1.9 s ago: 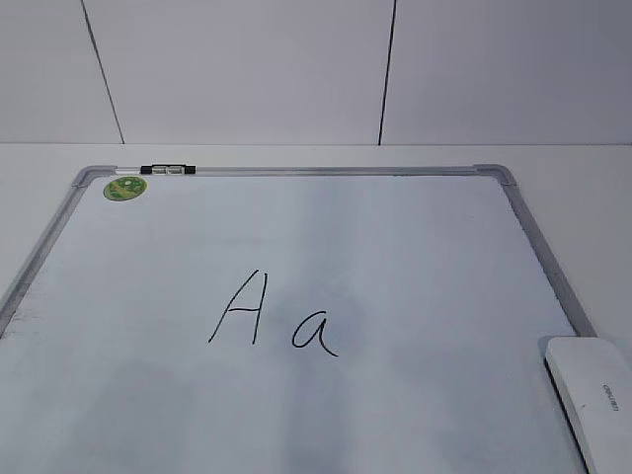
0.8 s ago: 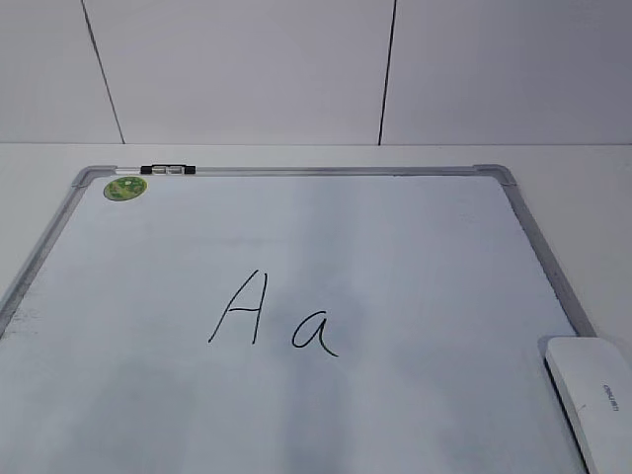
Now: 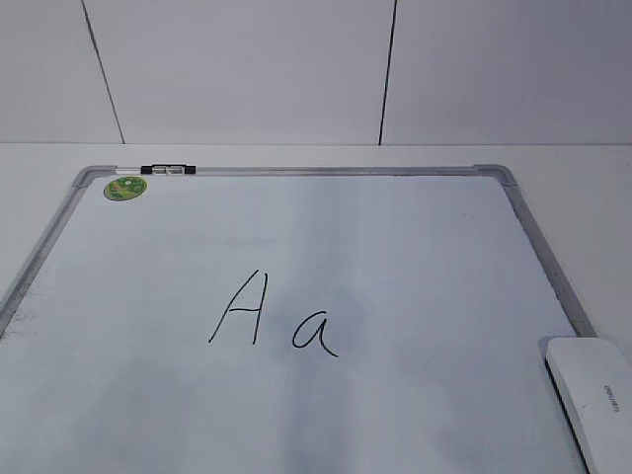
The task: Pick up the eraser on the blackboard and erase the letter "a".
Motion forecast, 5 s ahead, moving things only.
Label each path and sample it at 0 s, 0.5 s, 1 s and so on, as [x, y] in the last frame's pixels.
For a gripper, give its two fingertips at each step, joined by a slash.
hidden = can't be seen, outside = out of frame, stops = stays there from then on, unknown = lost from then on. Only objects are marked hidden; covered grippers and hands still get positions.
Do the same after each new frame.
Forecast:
robot's right gripper: outside outside outside outside outside outside outside [613, 397]/outside [604, 392]/outside [591, 401]/outside [595, 430]/outside

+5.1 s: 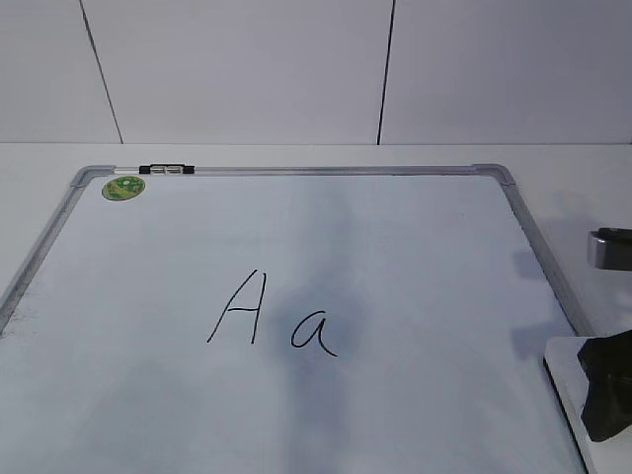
white board eraser: [598, 413] [598, 413] [598, 413] [598, 413] [598, 413] [598, 413] [595, 413] [595, 413] [595, 413] [617, 377] [616, 318]
robot's right gripper: [595, 436]/outside [583, 405]/outside [586, 403]/outside [575, 422]/outside [573, 430]/outside [576, 430]/outside [568, 439]/outside [573, 438]/outside [573, 438]/outside [604, 406]/outside [597, 335]/outside

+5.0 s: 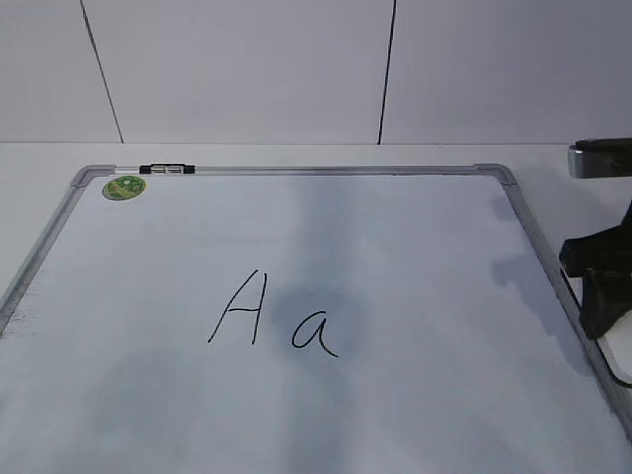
white board eraser: [616, 318] [609, 303] [604, 295] [602, 295] [599, 296] [596, 297] stops
robot's left gripper: outside outside outside outside/[11, 219] outside/[27, 251] outside/[29, 268] outside/[31, 269] outside/[34, 276] [12, 275]/[29, 276] [16, 278]/[31, 278] [19, 278]/[30, 278]
robot's right gripper: [597, 335]/outside [588, 301]/outside [573, 305]/outside [579, 304]/outside [572, 306]/outside stops

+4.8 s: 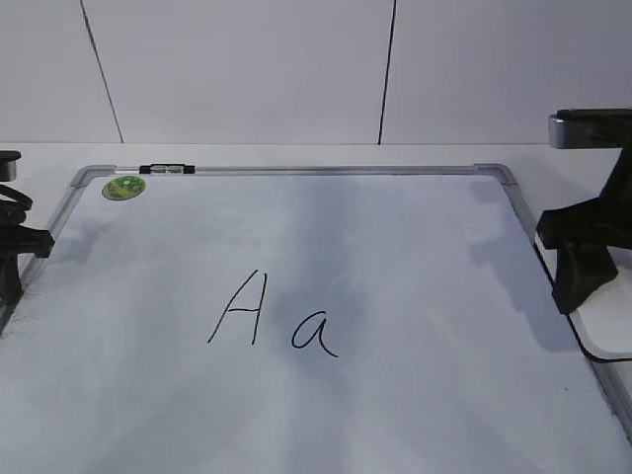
white board eraser: [594, 297] [593, 297] [569, 288] [500, 287] [426, 303] [397, 319] [383, 327] [370, 334] [360, 337] [349, 341] [345, 344]
robot's right gripper: [568, 307]/outside [568, 307]/outside [558, 314]/[624, 309] [465, 265]/[524, 253] [390, 320]/[443, 301] [368, 333]/[419, 316] [352, 355]/[402, 333] [337, 339]/[386, 317] [329, 348]/[378, 324] [321, 353]/[371, 330] [297, 376]/[347, 347]

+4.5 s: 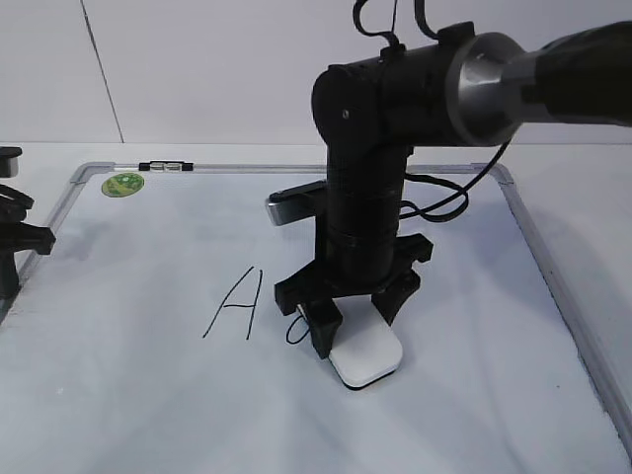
white board eraser: [349, 341] [345, 344] [341, 348] [352, 338] [380, 303] [404, 249] [451, 174] [539, 111] [597, 127] [574, 192] [540, 246]
robot's right gripper: [321, 353]/[370, 330] [297, 376]/[347, 347] [307, 368]/[355, 337] [332, 346]/[379, 321] [355, 326]/[402, 305] [365, 255]/[417, 236] [409, 184]/[468, 165] [510, 105]/[579, 95] [578, 129]/outside [539, 199]/[602, 193] [508, 256]/[565, 252]

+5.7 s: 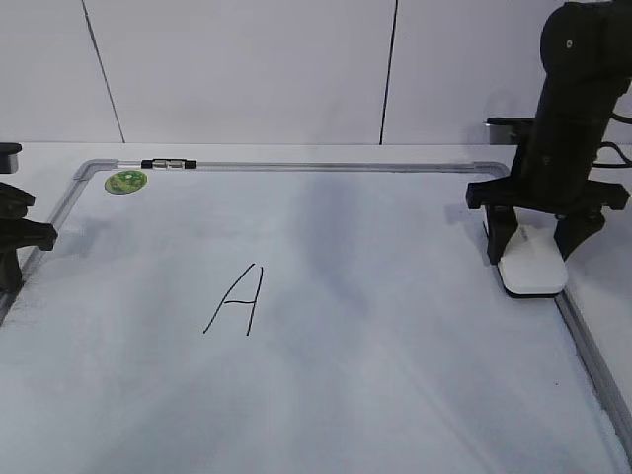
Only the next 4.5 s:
robot's left gripper: [32, 266]/[33, 266] [32, 266]/[34, 266] [35, 265]/[36, 265] [36, 263]/[38, 263] [38, 261]/[39, 261] [39, 260]/[41, 260] [41, 261]/[43, 260] [18, 275]/[43, 274] outside/[21, 203] outside
robot's right gripper: [497, 258]/[550, 258] [498, 260]/[551, 260] [498, 260]/[551, 260] [492, 266]/[544, 267] [488, 265]/[548, 266] [491, 227]/[554, 226] [521, 148]/[586, 150] [533, 119]/[599, 123] [544, 98]/[612, 103] outside

